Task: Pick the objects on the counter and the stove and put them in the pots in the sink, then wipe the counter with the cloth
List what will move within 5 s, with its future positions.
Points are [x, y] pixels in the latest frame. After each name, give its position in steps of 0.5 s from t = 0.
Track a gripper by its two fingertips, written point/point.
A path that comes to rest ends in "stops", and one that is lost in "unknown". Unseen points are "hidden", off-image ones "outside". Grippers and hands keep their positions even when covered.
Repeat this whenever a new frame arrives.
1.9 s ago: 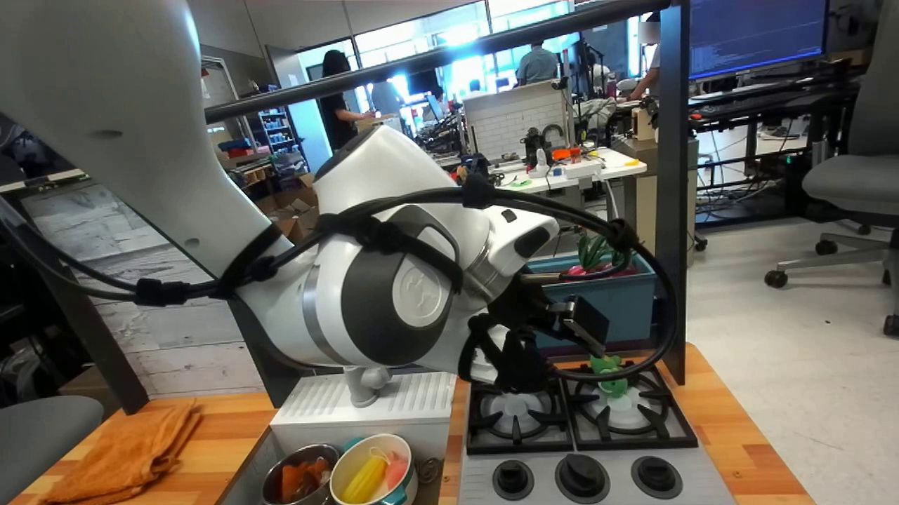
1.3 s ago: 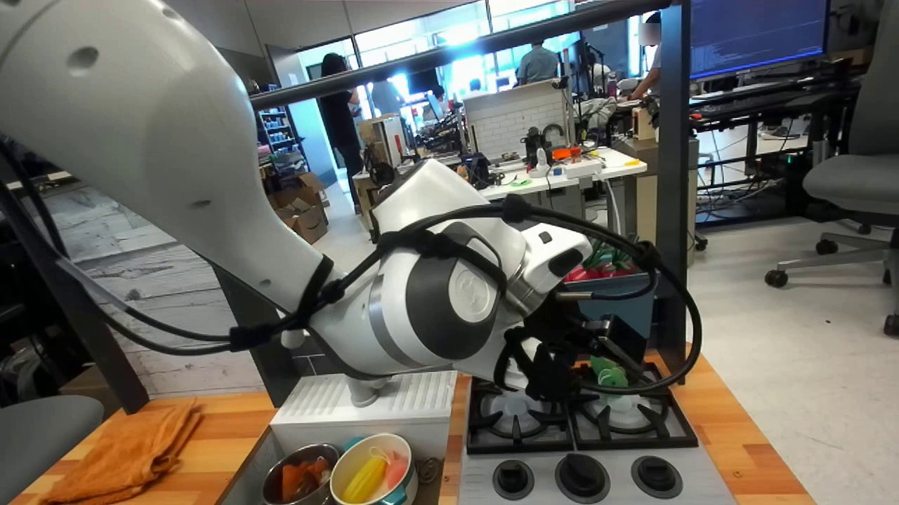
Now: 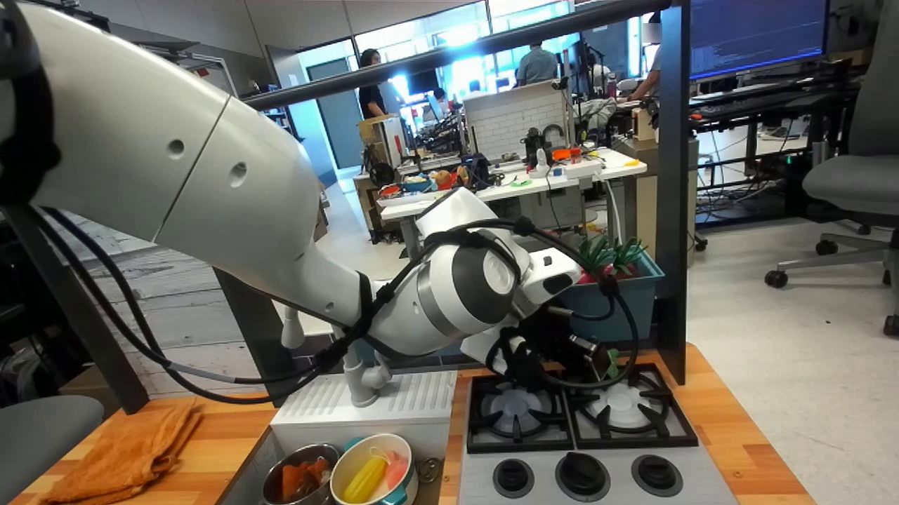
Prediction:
green toy: [607, 368] hidden hidden hidden hidden hidden [368, 492] stops
gripper: [607, 384]/[586, 376] [606, 364]/[604, 363] [549, 344]/[547, 344] [447, 369]/[445, 369] [349, 469]/[346, 469] [362, 462]/[359, 463] [374, 454]/[347, 467] [377, 453]/[343, 469] [335, 422]/[281, 454] [197, 365]/[126, 391] [152, 376]/[73, 398]

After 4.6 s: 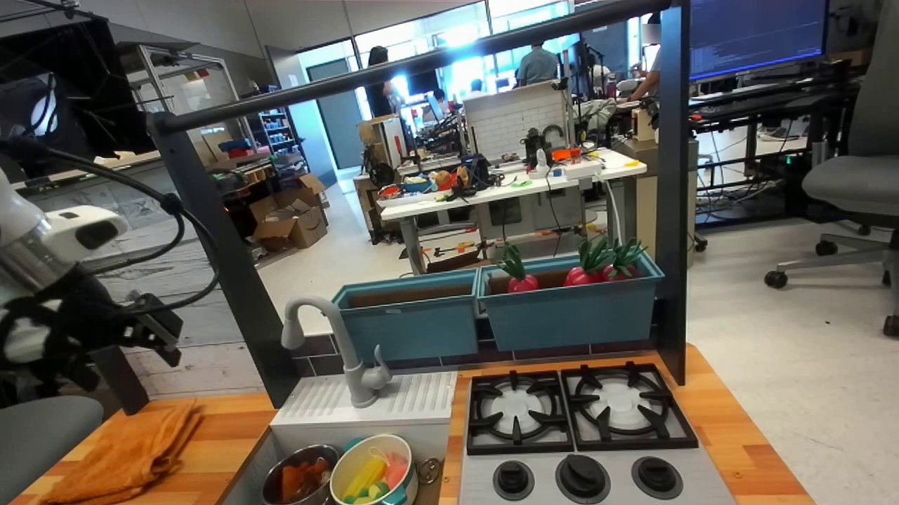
orange cloth: [129, 452] [129, 452] [129, 452] [129, 452] [129, 452] [129, 452] [129, 452] [129, 452] [145, 451] [163, 450] [153, 450]
gripper: [175, 361]/[100, 385] [141, 391]/[61, 408] [128, 407]/[66, 393] [135, 398]/[81, 378] [101, 391]/[47, 375] [115, 407]/[67, 406] [150, 425]/[106, 423] [154, 447]/[108, 449] [157, 462]/[111, 465] [213, 478]/[177, 470] [124, 473]/[76, 473]

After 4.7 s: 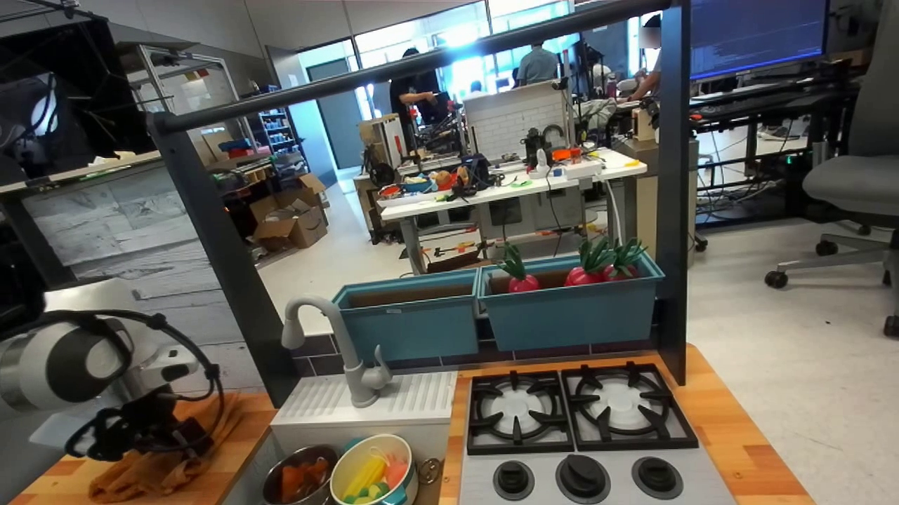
orange cloth: [171, 449] [138, 451] [117, 452] [158, 449] [103, 467] [162, 457] [201, 448] [116, 451] [142, 441] [186, 444] [175, 445]
gripper: [199, 470]/[160, 465] [73, 478]/[21, 481] [157, 457]/[116, 451] [198, 464]/[164, 451] outside/[85, 504] [179, 476]/[146, 473] [233, 468]/[205, 458] [138, 455]/[105, 447] [156, 453]/[127, 441] [219, 470]/[198, 451] [139, 479]/[109, 470]

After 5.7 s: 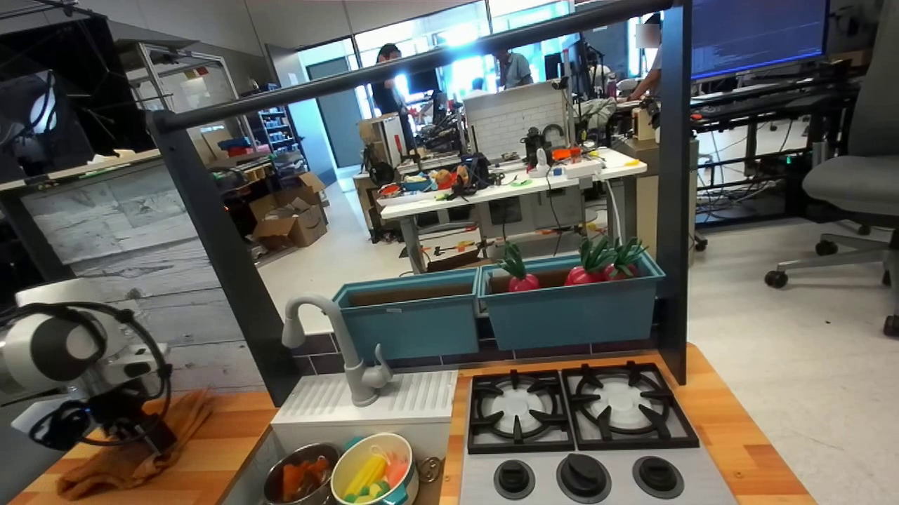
orange cloth: [140, 446] [129, 451] [118, 457] [114, 461] [114, 466] [114, 470] [136, 465] [183, 474] [147, 477] [73, 478] [72, 476]
gripper: [168, 466]/[141, 457] [233, 471]/[214, 456] [160, 477]/[136, 470] [160, 468]/[136, 462] [209, 475]/[190, 467] [151, 492]/[125, 491] [146, 481]/[119, 481] [204, 502]/[187, 496] [170, 495]/[146, 493] [79, 490]/[41, 495] [162, 439]/[133, 442]

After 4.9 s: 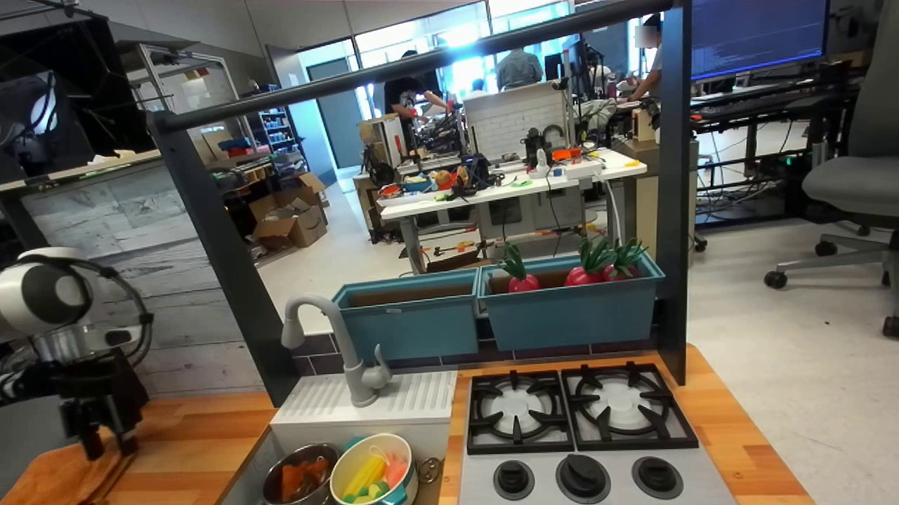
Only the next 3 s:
gripper: [135, 453]/[104, 456] [152, 435]/[122, 441] [121, 385]/[86, 396] [97, 377]/[57, 394] [60, 323]/[13, 333] outside unknown

